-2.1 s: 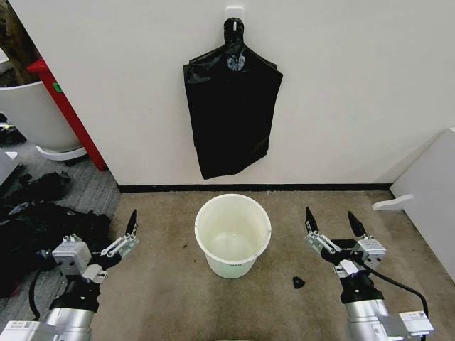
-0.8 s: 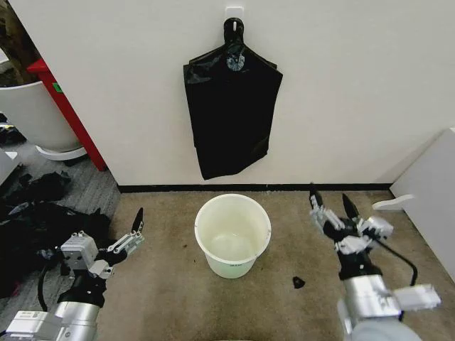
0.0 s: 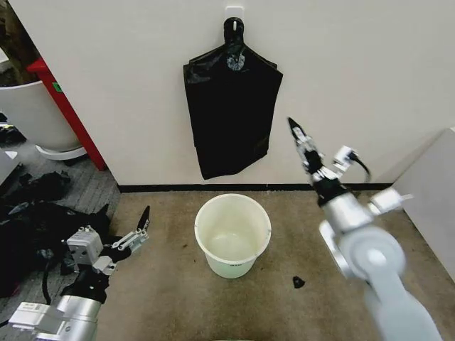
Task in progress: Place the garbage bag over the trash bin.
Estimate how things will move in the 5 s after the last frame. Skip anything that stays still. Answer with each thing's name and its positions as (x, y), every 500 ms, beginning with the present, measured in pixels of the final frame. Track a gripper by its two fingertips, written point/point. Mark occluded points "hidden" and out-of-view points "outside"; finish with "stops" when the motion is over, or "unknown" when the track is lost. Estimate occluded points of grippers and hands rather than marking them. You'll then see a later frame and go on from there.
robot's left gripper: (112, 207)/(150, 210) (98, 208)/(138, 209) (101, 208)/(140, 209) (101, 208)/(140, 209) (101, 208)/(141, 209) stops
robot's right gripper: (308, 149)/(303, 133) (255, 91)/(255, 65) (243, 79)/(241, 51) (243, 64)/(239, 35) (238, 60)/(234, 30) (237, 59)/(232, 29) (233, 54)/(229, 35) (233, 50)/(232, 47) (232, 61)/(232, 61) (232, 72)/(231, 68) (240, 73)/(236, 55)

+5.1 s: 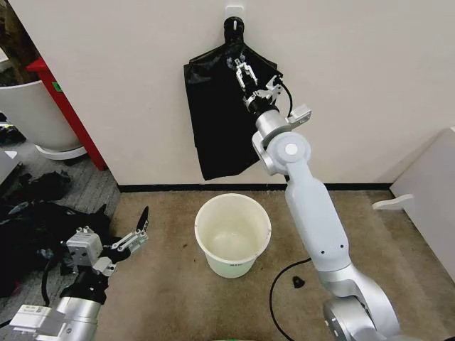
robot's right gripper: (239, 76)/(235, 56) (240, 71)/(234, 43) (233, 57)/(226, 27) (234, 73)/(226, 46) (236, 66)/(228, 38) (235, 57)/(227, 28) (232, 52)/(228, 34) (231, 48)/(230, 47) (231, 55)/(231, 55) (229, 82)/(229, 82) (229, 103)/(229, 103)

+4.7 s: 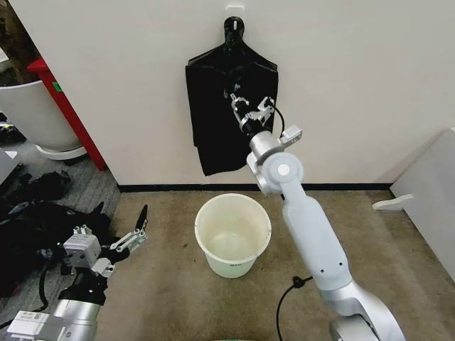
robot's left gripper: (102, 204)/(143, 207) (102, 203)/(143, 206) (104, 203)/(145, 206) (107, 203)/(147, 206) (108, 201)/(149, 205) (108, 200)/(149, 204) (109, 199)/(150, 203) (111, 197)/(152, 203) (119, 191)/(159, 198) (141, 175)/(177, 188) (167, 146)/(198, 160)
robot's right gripper: (229, 91)/(229, 91) (230, 111)/(230, 111) (233, 136)/(233, 136) (234, 159)/(234, 159) (235, 170)/(234, 170) (233, 182)/(233, 182) (235, 197)/(235, 197) (235, 203)/(235, 203) (238, 188)/(238, 188) (235, 181)/(235, 181) (230, 185)/(230, 185)

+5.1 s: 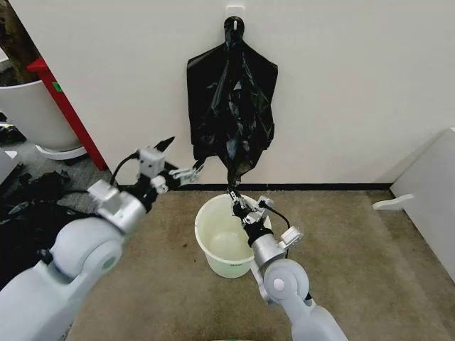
robot's left gripper: (174, 139)/(205, 154) (204, 131)/(232, 147) (204, 118)/(230, 135) (214, 119)/(240, 138) (211, 123)/(239, 144) (214, 128)/(240, 147) (228, 126)/(250, 142) (235, 129)/(243, 135) (226, 131)/(226, 131) (196, 113)/(196, 113) (184, 111)/(184, 112)
robot's right gripper: (230, 186)/(229, 186) (229, 187)/(229, 186) (231, 185)/(231, 185) (234, 185)/(234, 185) (236, 186)/(236, 186) (234, 187)/(234, 187) (236, 187)/(236, 187) (237, 187)/(237, 187) (238, 188)/(238, 188) (240, 189)/(240, 189) (249, 192)/(246, 191)

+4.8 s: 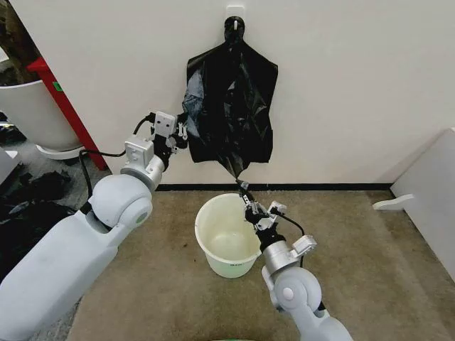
black plastic garbage bag: (229, 122) (227, 123) (228, 122) (226, 124) (227, 124) (227, 126) (228, 128) (228, 130) (229, 133) (230, 139) (232, 146)
robot's left gripper: (186, 113)/(186, 113) (187, 107)/(188, 107) (190, 109)/(190, 109) (190, 107)/(190, 107) (192, 111)/(192, 111) (194, 114)/(194, 114) (195, 114)/(195, 114) (195, 113)/(195, 113) (191, 134)/(191, 134) (181, 151)/(181, 151) (186, 134)/(186, 135)
robot's right gripper: (242, 188)/(242, 188) (256, 195)/(245, 195) (279, 155)/(251, 160) (255, 130)/(222, 146) (236, 122)/(204, 136) (238, 116)/(210, 128) (238, 121)/(226, 125) (239, 126)/(239, 126) (256, 133)/(256, 133) (267, 151)/(267, 151) (284, 124)/(283, 124)

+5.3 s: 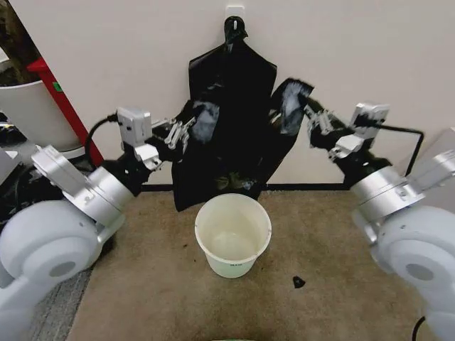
black plastic garbage bag: (233, 149) (242, 134) (249, 146) (246, 173) (242, 181) (238, 189) (241, 187) (244, 185) (244, 190) (238, 197) (235, 196)
robot's left gripper: (200, 107)/(200, 107) (219, 78)/(219, 78) (230, 93)/(230, 93) (220, 112)/(220, 112) (206, 123)/(206, 123) (203, 145)/(203, 146) (219, 133)/(219, 133) (241, 99)/(241, 99) (221, 149)/(221, 149) (188, 178)/(188, 178) (175, 181)/(175, 181)
robot's right gripper: (305, 96)/(304, 96) (332, 66)/(332, 66) (330, 80)/(330, 80) (316, 101)/(316, 101) (304, 125)/(304, 125) (285, 153)/(285, 153) (306, 126)/(306, 126) (314, 123)/(314, 123) (297, 149)/(297, 149) (266, 177)/(266, 177) (287, 159)/(286, 159)

